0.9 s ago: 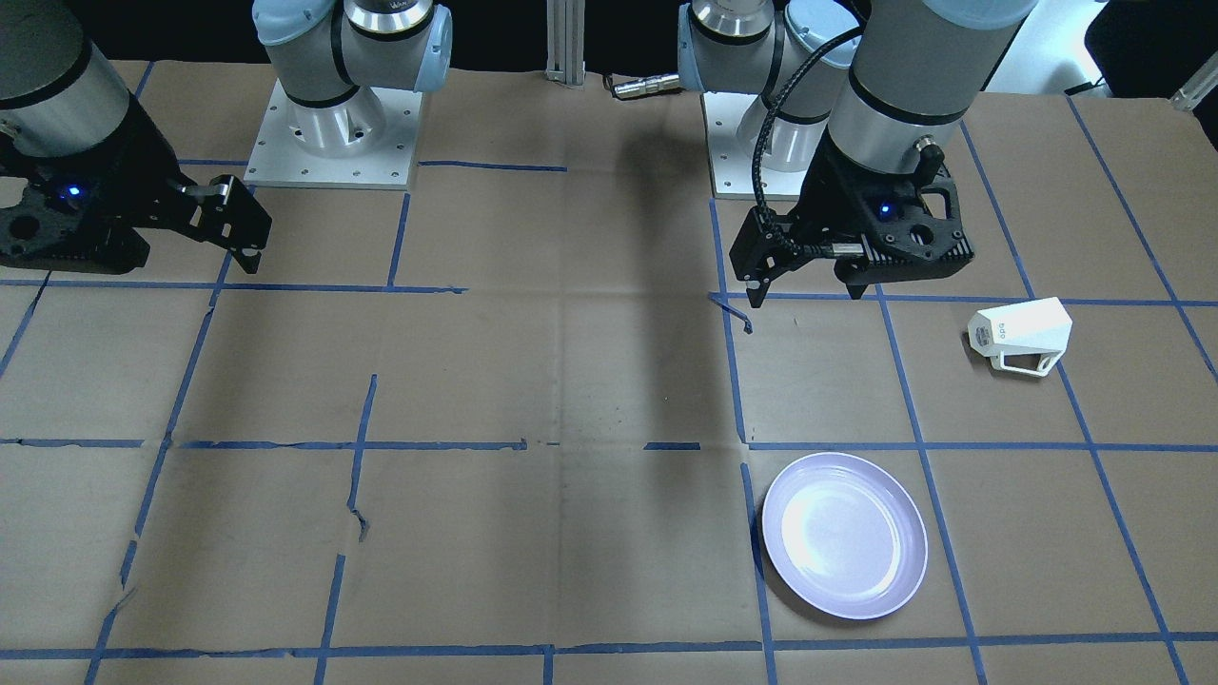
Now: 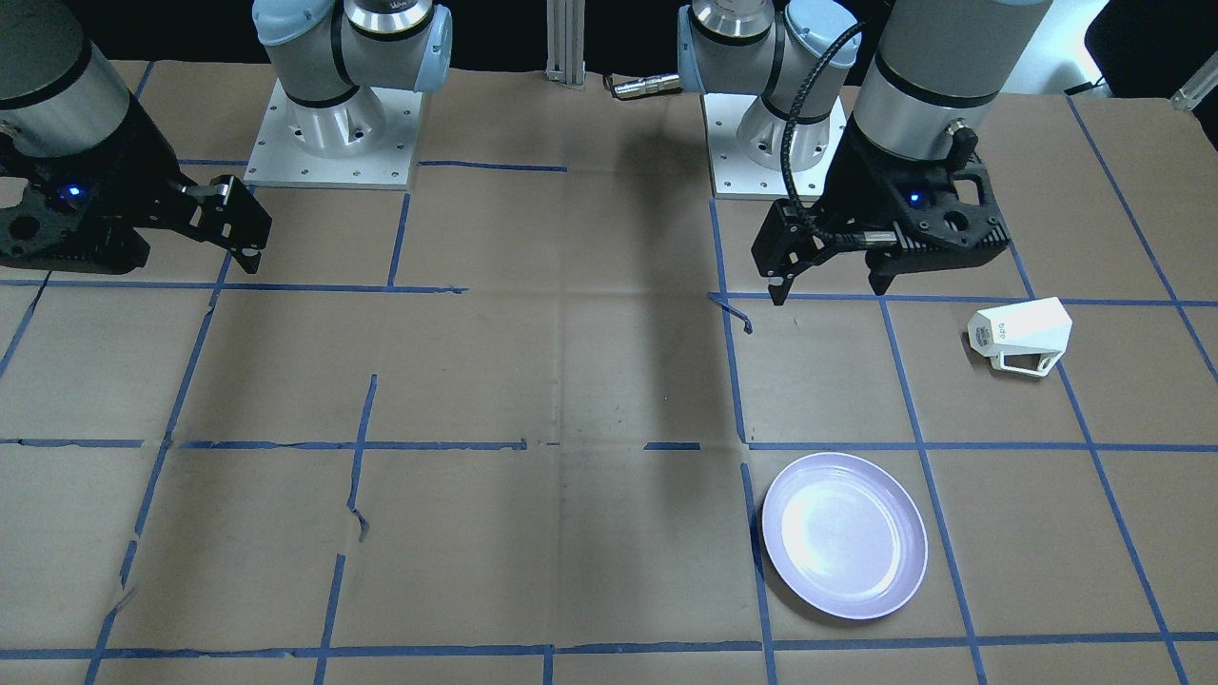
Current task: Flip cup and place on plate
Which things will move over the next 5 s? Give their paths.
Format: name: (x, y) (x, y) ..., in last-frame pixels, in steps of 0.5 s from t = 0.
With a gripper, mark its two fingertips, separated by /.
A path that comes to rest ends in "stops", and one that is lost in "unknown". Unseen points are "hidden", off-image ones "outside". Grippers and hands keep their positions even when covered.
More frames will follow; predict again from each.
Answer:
white angular cup with handle: (1020, 335) (1020, 335) (1020, 335) (1020, 335) (1020, 335) (1020, 335) (1020, 335) (1021, 333) (1024, 330) (1056, 298) (1095, 262)
robot's left gripper: (876, 289)/(785, 298) (1043, 263)/(952, 269) outside/(1140, 233) outside/(1197, 206) (1205, 262)/(1166, 246) (1120, 308)/(1117, 286) (1059, 332)/(1076, 308) (1040, 329)/(1062, 307) (1035, 319)/(1044, 309) (1070, 288)/(1071, 287) (1126, 238)/(1127, 237)

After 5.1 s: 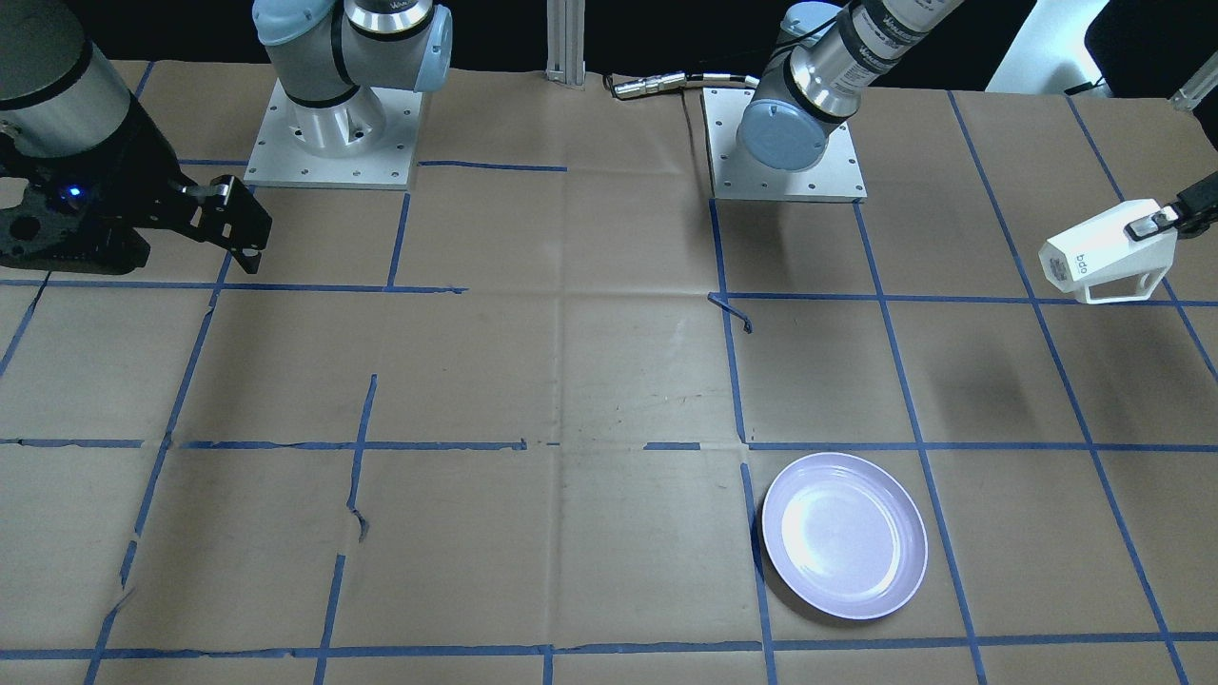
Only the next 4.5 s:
white angular cup with handle: (1106, 251) (1051, 302) (996, 353) (947, 404) (926, 456) (901, 493) (876, 530) (866, 544) stops
robot's left gripper: (1130, 233)/(1131, 231) (1106, 266)/(1105, 266) (997, 338)/(994, 337) (906, 380)/(903, 379) (874, 460)/(871, 459) (847, 524)/(844, 523) (847, 534)/(832, 530) (908, 486)/(835, 471) (870, 357)/(779, 352) (840, 265)/(748, 264)

